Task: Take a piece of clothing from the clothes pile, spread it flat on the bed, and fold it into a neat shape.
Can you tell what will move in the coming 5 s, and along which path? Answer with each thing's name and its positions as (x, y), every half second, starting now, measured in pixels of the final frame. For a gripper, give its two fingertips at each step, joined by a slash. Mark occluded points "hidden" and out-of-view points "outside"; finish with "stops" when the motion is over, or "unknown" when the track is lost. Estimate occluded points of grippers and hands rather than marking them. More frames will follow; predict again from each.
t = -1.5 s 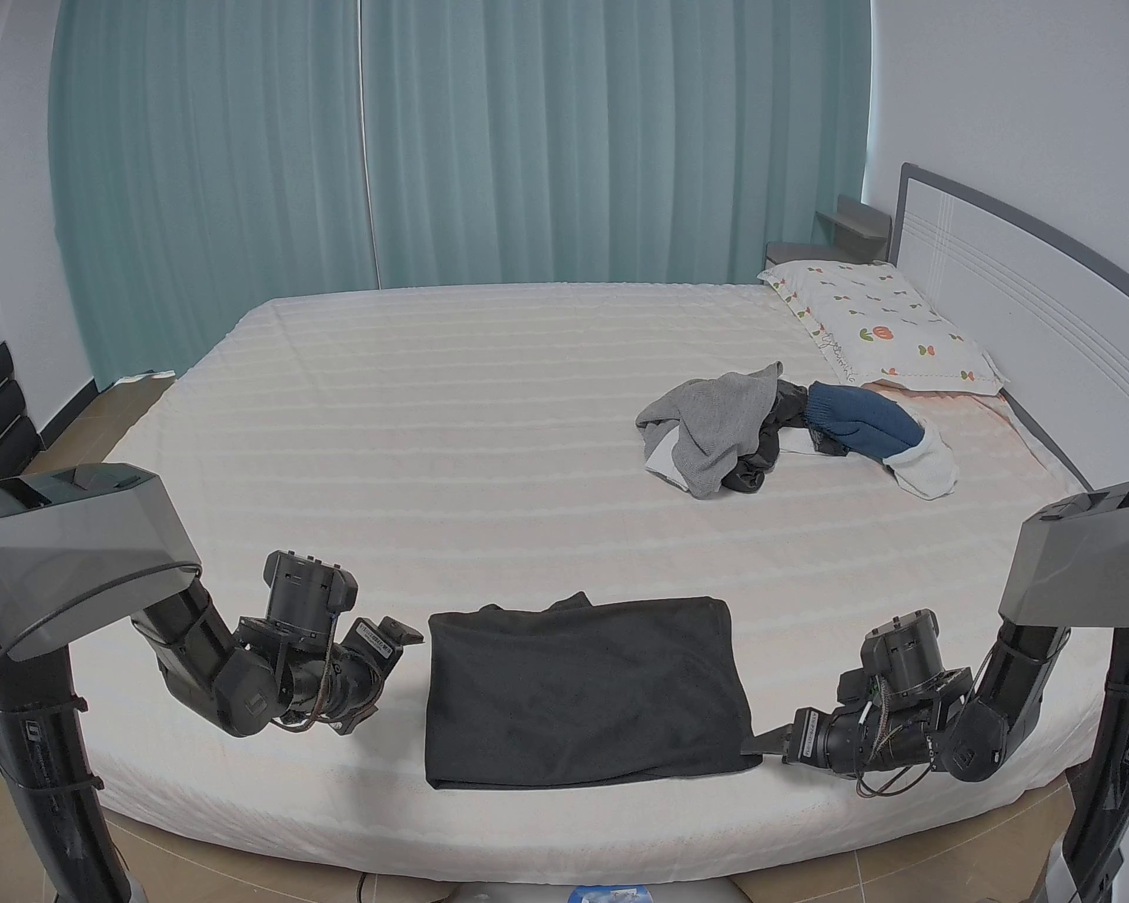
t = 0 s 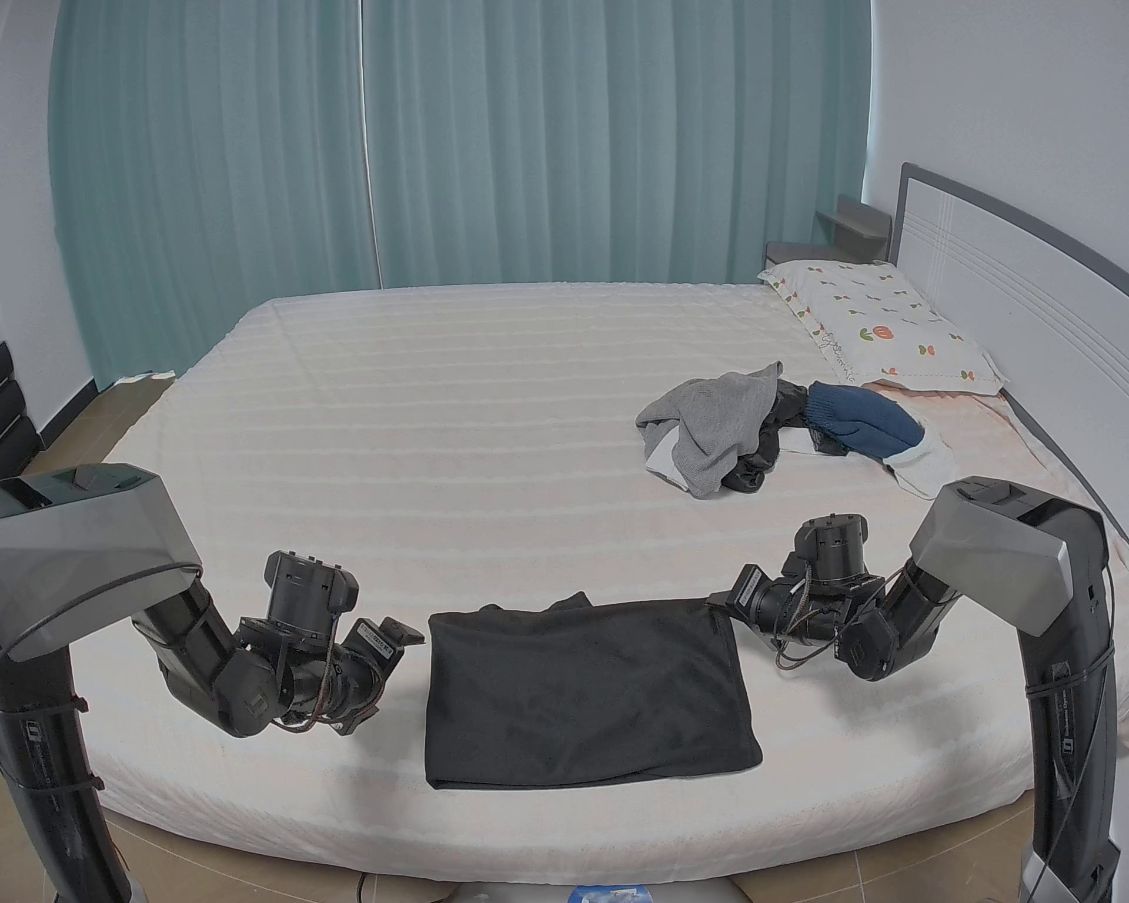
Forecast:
folded black garment: (587, 691) (587, 691) (587, 691) (587, 691) (587, 691) (587, 691) (586, 691) (583, 691) (576, 694) (569, 699) (564, 706)
robot's left gripper: (375, 707)/(420, 640) (376, 707)/(420, 641) (376, 707)/(420, 641) (387, 691)/(438, 633) (418, 693)/(481, 668) (428, 691)/(481, 670) (450, 684)/(455, 682) (439, 679)/(443, 677) (425, 679)/(430, 677) (418, 679)/(422, 676) (412, 680)/(416, 677)
robot's right gripper: (715, 591)/(717, 594) (723, 587)/(725, 589) (704, 566)/(744, 607) (733, 593)/(776, 638) (761, 614)/(801, 658) (760, 616)/(801, 659) (763, 618)/(803, 662) (768, 618)/(807, 664) (770, 623)/(808, 669) stops

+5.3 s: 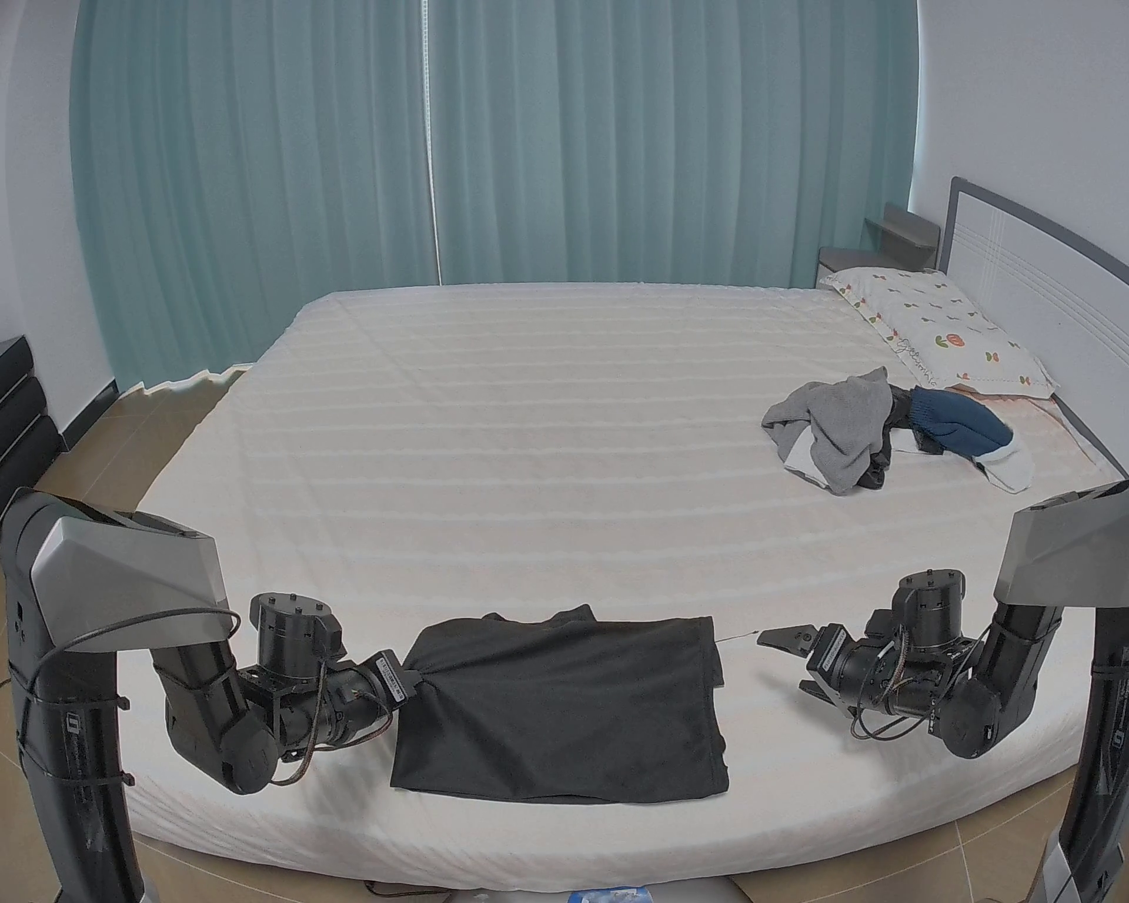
robot's left gripper: (410, 679)/(415, 676) (413, 688)/(418, 686) (411, 712)/(446, 693) (399, 718)/(461, 683) (376, 687)/(433, 644) (322, 650)/(383, 605) (238, 589)/(307, 545) (107, 590)/(174, 550) outside outside outside
robot's right gripper: (764, 629)/(804, 675) (763, 629)/(802, 675) (760, 631)/(800, 676) (748, 645)/(790, 689) (737, 647)/(781, 690) (758, 633)/(805, 675) (835, 592)/(891, 614) (945, 613)/(1000, 603) (1055, 678)/(1101, 648) (1119, 721)/outside outside

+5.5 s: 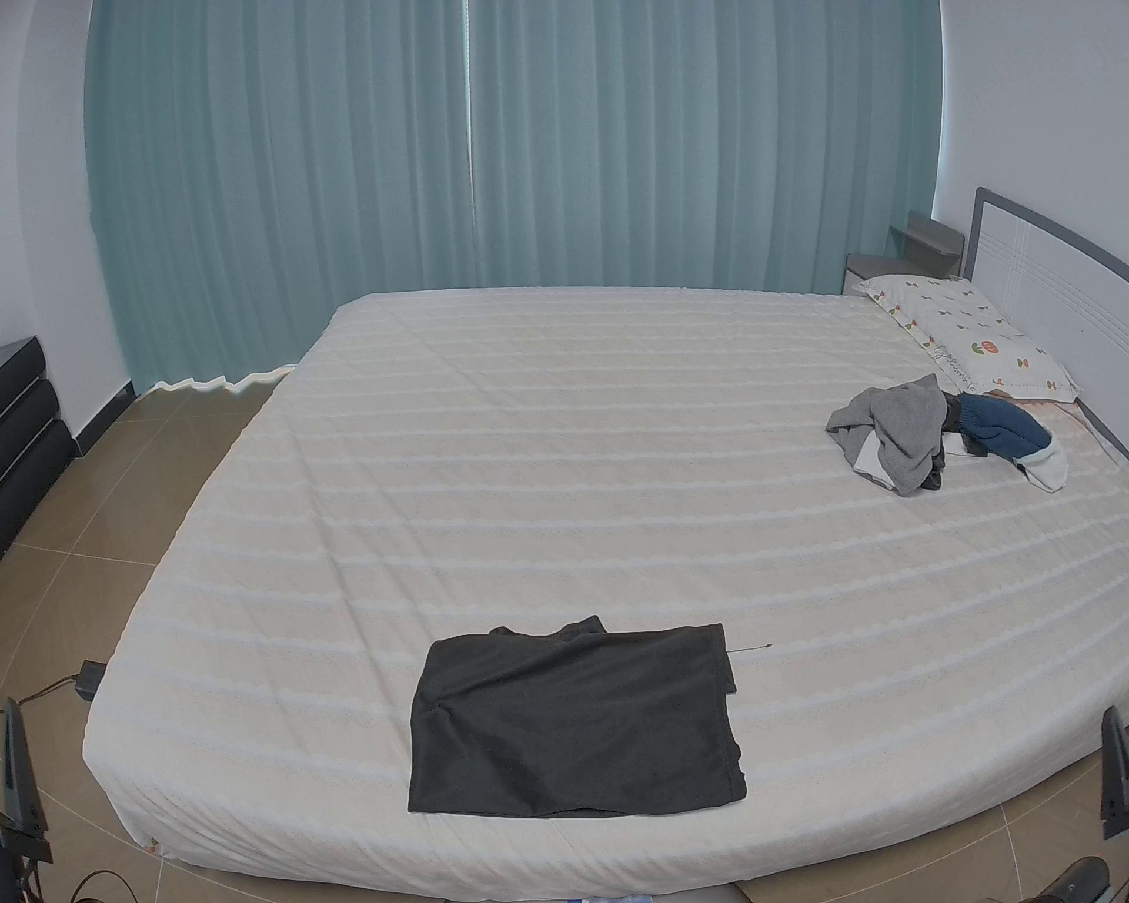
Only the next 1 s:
robot's left gripper: outside/(26, 710) (25, 732)/(107, 773) (39, 740)/(115, 778)
robot's right gripper: (1108, 707)/outside (1062, 748)/(1123, 706) (1055, 763)/(1117, 721)

